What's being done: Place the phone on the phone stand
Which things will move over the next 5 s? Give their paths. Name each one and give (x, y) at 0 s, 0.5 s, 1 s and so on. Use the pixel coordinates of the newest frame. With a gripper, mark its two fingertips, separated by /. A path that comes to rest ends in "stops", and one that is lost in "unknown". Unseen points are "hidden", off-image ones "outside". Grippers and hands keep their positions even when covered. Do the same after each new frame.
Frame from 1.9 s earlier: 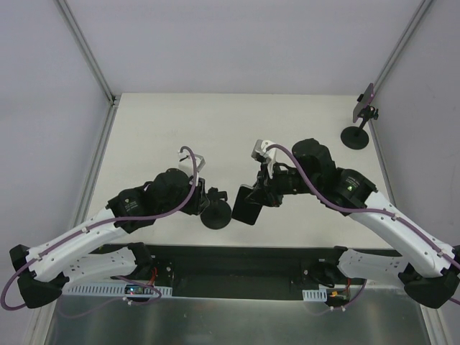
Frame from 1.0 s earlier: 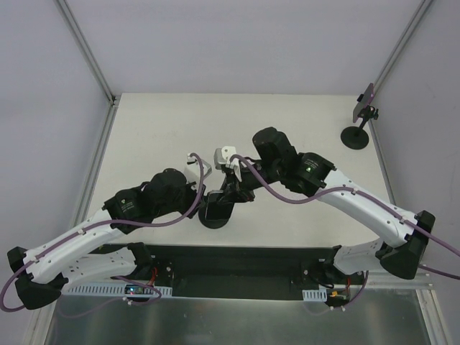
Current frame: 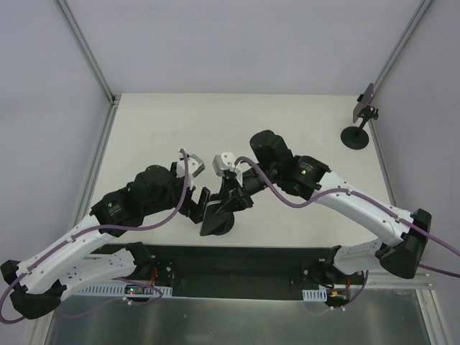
black phone: (216, 217) (233, 219) (222, 211) (209, 201) (210, 191) (207, 194) (210, 199) (193, 197) (178, 195) (173, 197) (179, 200)
robot's left gripper: (197, 188)/(216, 207) (201, 189)/(210, 216) (229, 224)/(229, 225) (217, 211)/(217, 212) (221, 203)/(221, 204) (219, 198)/(220, 205) (218, 189)/(218, 190) (204, 187)/(204, 188) (184, 184)/(184, 184) (179, 187)/(179, 188) (183, 188)/(184, 189)
robot's right gripper: (213, 213)/(212, 211) (230, 214)/(230, 212) (222, 204)/(222, 202) (222, 223)/(224, 203) (212, 218)/(212, 206) (213, 216)/(213, 215) (214, 221)/(214, 220) (219, 222)/(228, 202) (210, 216)/(232, 208) (218, 206)/(230, 204) (225, 202)/(226, 202)

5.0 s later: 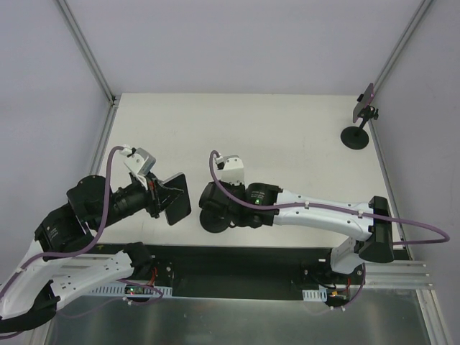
black phone: (177, 198) (208, 216) (240, 209) (234, 204) (221, 192) (220, 178) (206, 173) (213, 195) (215, 197) (222, 186) (311, 147)
black round-base phone stand: (214, 212) (211, 218) (214, 225) (212, 220) (212, 206) (223, 193) (208, 186) (214, 210) (216, 215) (220, 208) (310, 169)
robot's left gripper: (183, 188)/(184, 189) (217, 210)/(217, 211) (249, 207)/(249, 208) (245, 198)/(245, 199) (228, 183)/(229, 184) (226, 173)/(226, 174) (206, 163)/(207, 163) (220, 194)/(220, 195) (206, 183)/(216, 209) (169, 195)/(178, 227) (174, 200)/(181, 232)
robot's right gripper: (225, 202)/(226, 202) (227, 198)/(228, 198) (228, 200)/(228, 199) (229, 196)/(229, 196) (226, 186)/(226, 186) (237, 180)/(238, 180) (224, 210)/(247, 195) (231, 207)/(238, 183) (220, 204)/(220, 181) (208, 197)/(209, 196) (311, 140)/(313, 139)

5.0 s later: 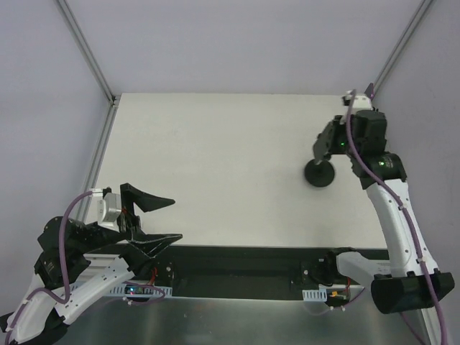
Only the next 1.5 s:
black phone: (323, 143) (365, 137) (367, 131) (365, 131)
black round-base phone stand: (321, 165) (352, 167) (358, 159) (358, 158)
robot's left gripper: (175, 201)/(182, 232) (187, 201)/(194, 229) (188, 203)/(194, 233) (186, 200)/(194, 227)
robot's right gripper: (324, 137)/(326, 137) (372, 128)/(374, 129) (371, 122)/(377, 123) (364, 123)/(397, 130)

